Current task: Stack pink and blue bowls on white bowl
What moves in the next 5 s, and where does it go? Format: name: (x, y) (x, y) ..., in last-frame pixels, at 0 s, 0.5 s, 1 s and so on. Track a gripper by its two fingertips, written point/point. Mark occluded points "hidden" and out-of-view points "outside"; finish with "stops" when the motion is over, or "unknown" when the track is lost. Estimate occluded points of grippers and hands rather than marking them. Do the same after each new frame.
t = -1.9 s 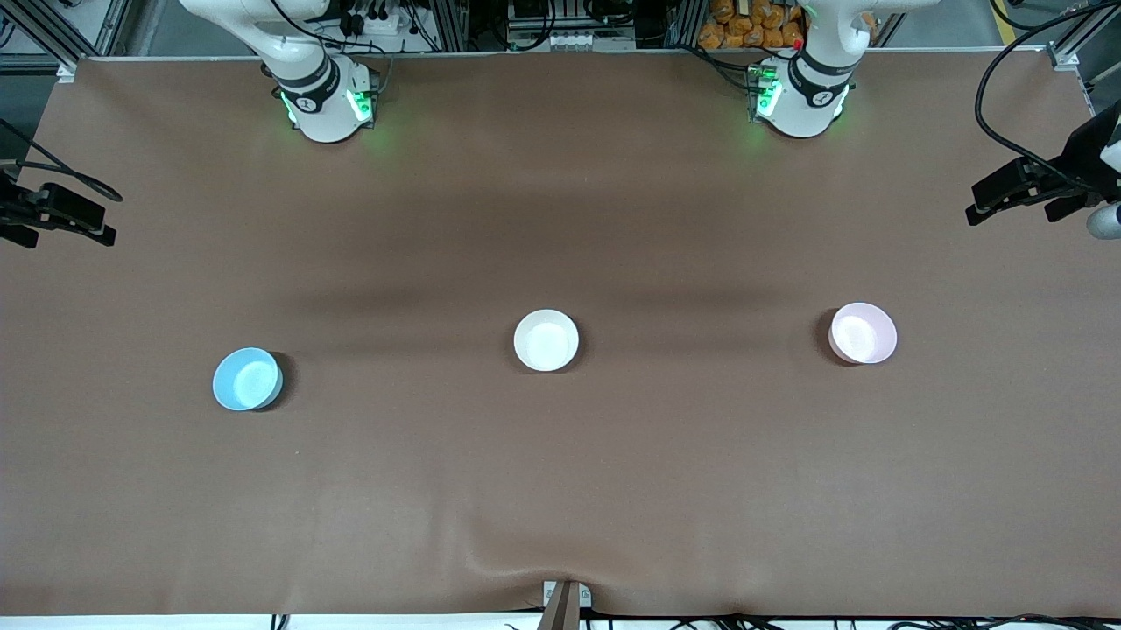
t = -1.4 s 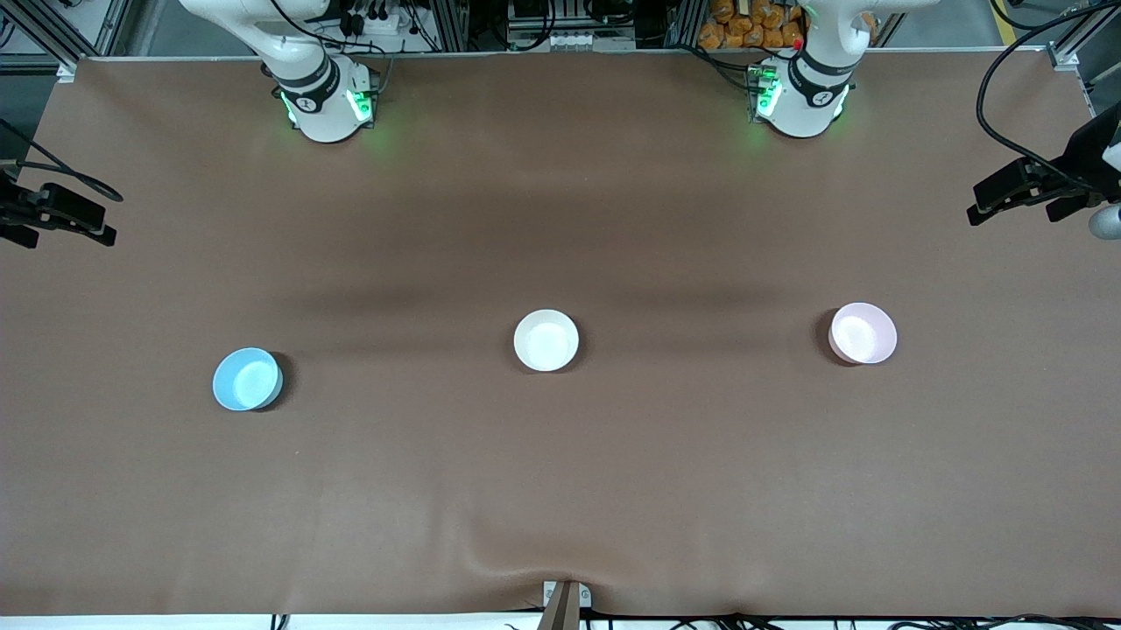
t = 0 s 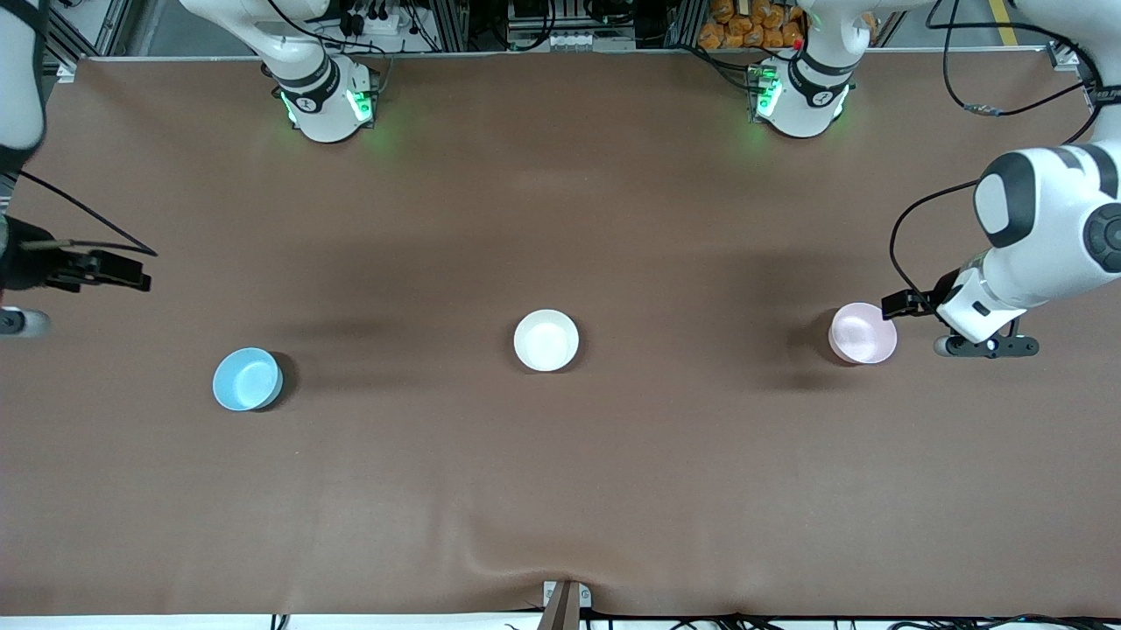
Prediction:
pink bowl: (864, 333) (864, 333) (864, 333) (859, 339) (830, 341) (757, 335) (655, 320) (589, 314) (572, 323) (556, 331) (547, 336)
blue bowl: (247, 380) (247, 380) (247, 380) (247, 380) (247, 380) (247, 380) (247, 380) (250, 379) (260, 376) (271, 373) (306, 365)
robot's left gripper: (887, 316)/(938, 316) (884, 331)/(929, 333) (878, 337)/(909, 339) (887, 341)/(889, 341) (873, 345)/(874, 345) (789, 337)/(790, 337) (679, 310)/(680, 310) (607, 314)/(608, 314) (572, 326)/(573, 326) stops
robot's right gripper: (83, 285)/(147, 284) (145, 316)/(201, 316) (162, 352)/(215, 351) (182, 362)/(232, 362) (193, 377)/(240, 378) (192, 376)/(237, 377) (208, 377)/(234, 377) (222, 379)/(223, 379) (211, 390)/(213, 390) (226, 381)/(228, 381) (268, 365)/(270, 365)

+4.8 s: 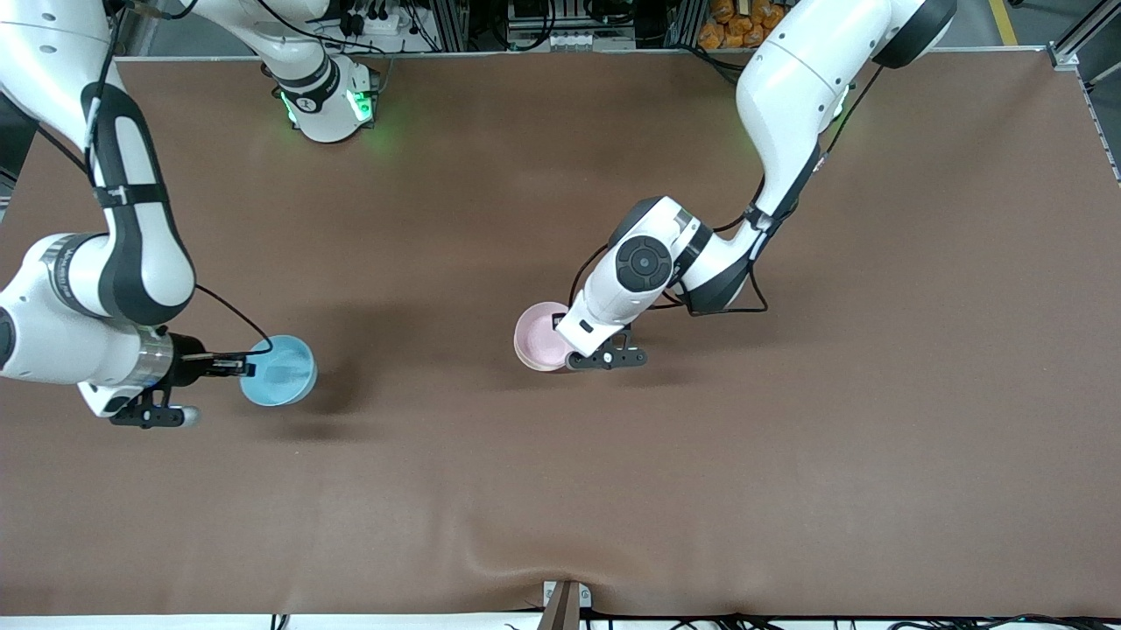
blue bowl: (277, 371) (344, 358) (412, 344) (479, 331) (537, 323) (544, 330) stops
robot's left gripper: (577, 332)/(578, 332) (571, 334)/(583, 333) (575, 344)/(621, 340) (703, 349)/(760, 340) (808, 328)/(869, 320) (865, 317)/(927, 310) (932, 232)/(1005, 227) (966, 187)/(1043, 184) (990, 208)/(1068, 211) (977, 212)/(1053, 214) (973, 212)/(1048, 214)
robot's right gripper: (250, 370)/(251, 370) (292, 358)/(293, 359) (362, 340)/(364, 340) (456, 325)/(457, 326) (512, 315)/(514, 315) (517, 320)/(518, 321) (510, 320)/(525, 325) (462, 331)/(501, 347) (315, 351)/(356, 361) (145, 312)/(197, 313) (62, 255)/(127, 254)

